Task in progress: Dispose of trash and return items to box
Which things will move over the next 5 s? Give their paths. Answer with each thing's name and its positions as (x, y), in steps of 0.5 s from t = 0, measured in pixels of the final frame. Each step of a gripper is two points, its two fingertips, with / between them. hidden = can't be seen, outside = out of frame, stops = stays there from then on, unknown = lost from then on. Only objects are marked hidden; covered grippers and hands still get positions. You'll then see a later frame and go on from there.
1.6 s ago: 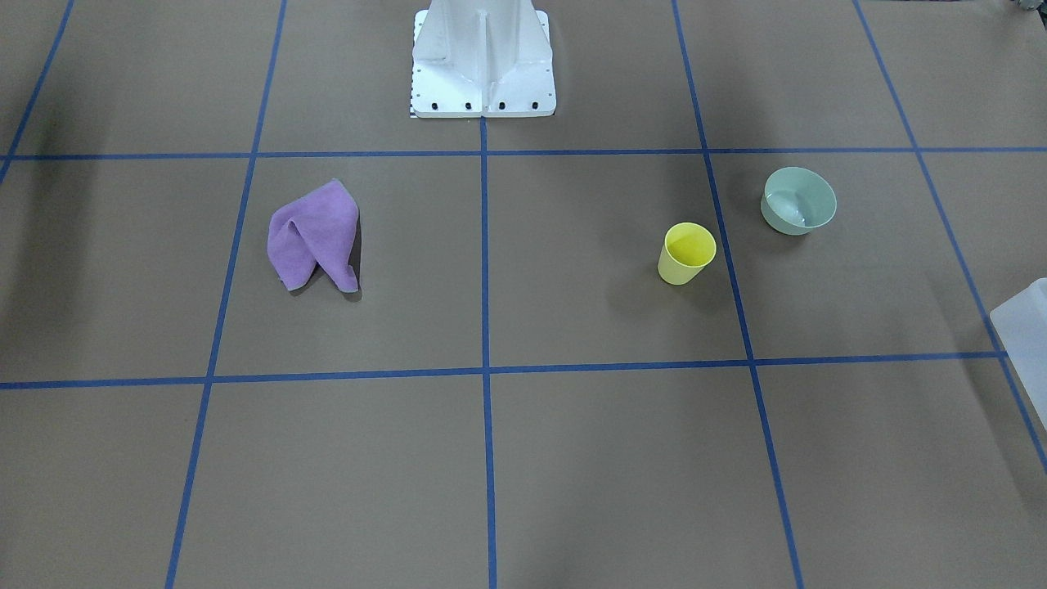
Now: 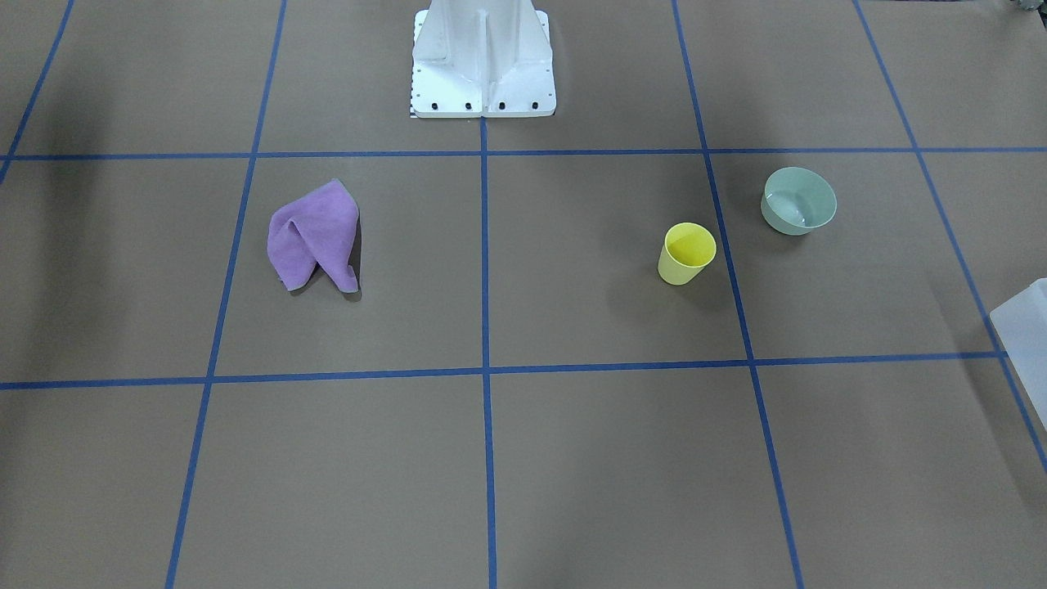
yellow cup: (685, 254) (685, 254) (685, 254) (685, 253) (681, 251) (718, 254) (777, 260) hidden hidden hidden hidden
robot's left gripper: outside (991, 206)/(931, 189) (831, 230)/(778, 221) (748, 253)/(697, 249) (714, 259)/(695, 257) (716, 247)/(715, 247) (854, 265)/(853, 265) outside outside outside outside

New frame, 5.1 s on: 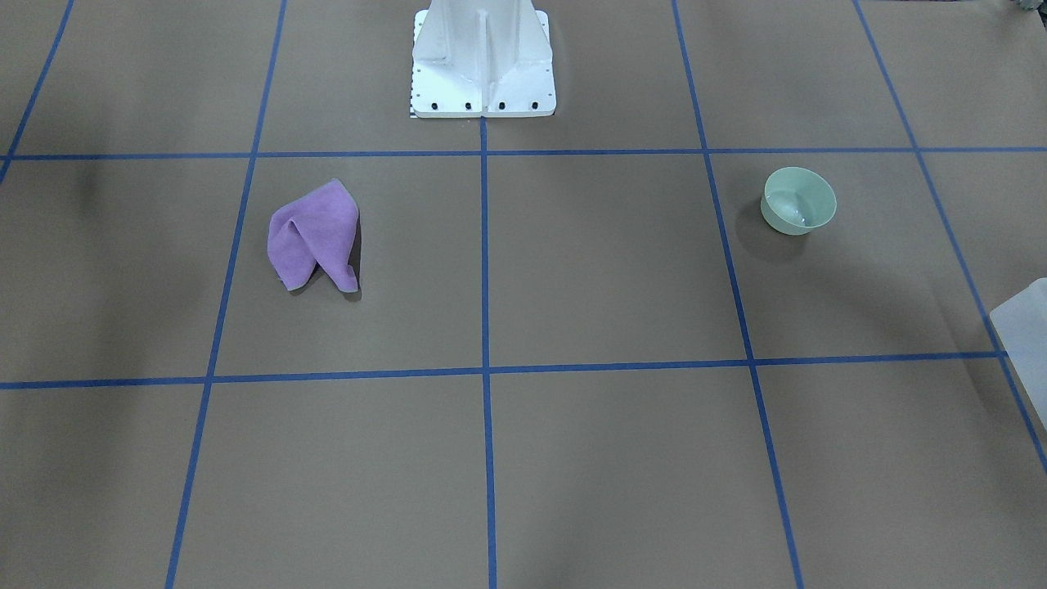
pale green bowl: (798, 201) (798, 201) (798, 201) (798, 201) (798, 201) (798, 201) (832, 214) (888, 235) (944, 257) hidden hidden
robot's left gripper: outside outside outside outside/(1045, 237) (925, 240)/(877, 218) (847, 231)/(806, 211) (823, 224)/(809, 218) (828, 222)/(827, 221) (945, 249)/(944, 249) outside outside

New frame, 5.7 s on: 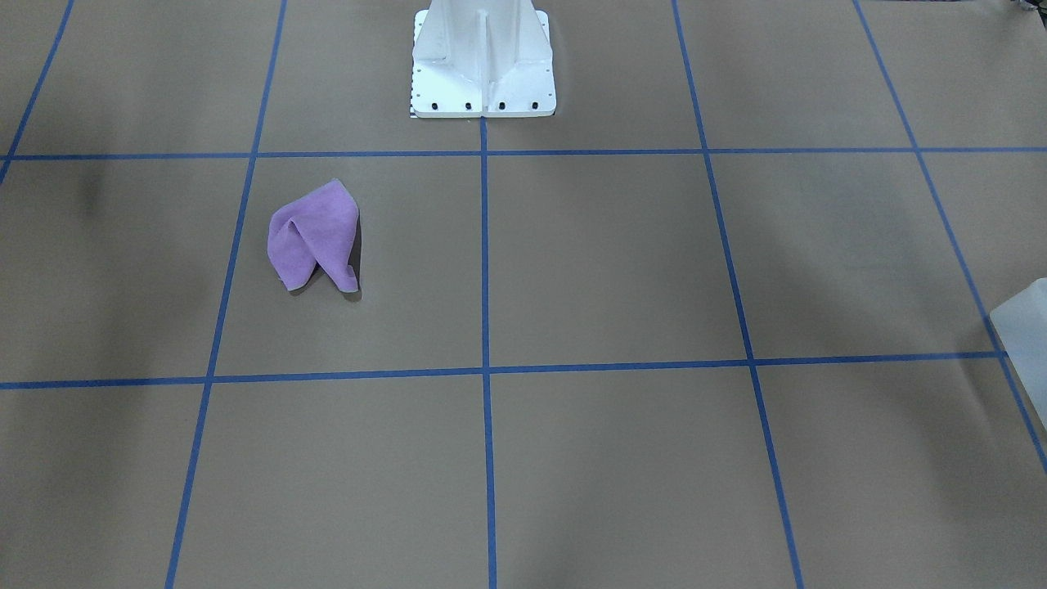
purple cloth: (316, 236) (316, 236) (316, 236) (316, 236) (316, 236) (316, 236) (316, 236) (316, 236) (238, 247) (152, 259) (65, 272)
robot's right gripper: outside outside (21, 214)/outside (170, 227)/(96, 228) (292, 209)/(230, 207) (328, 208)/(278, 206) (325, 230)/(289, 228) (317, 233)/(287, 232) (286, 233)/(284, 233) (196, 251)/(194, 251) (35, 251)/(33, 251)

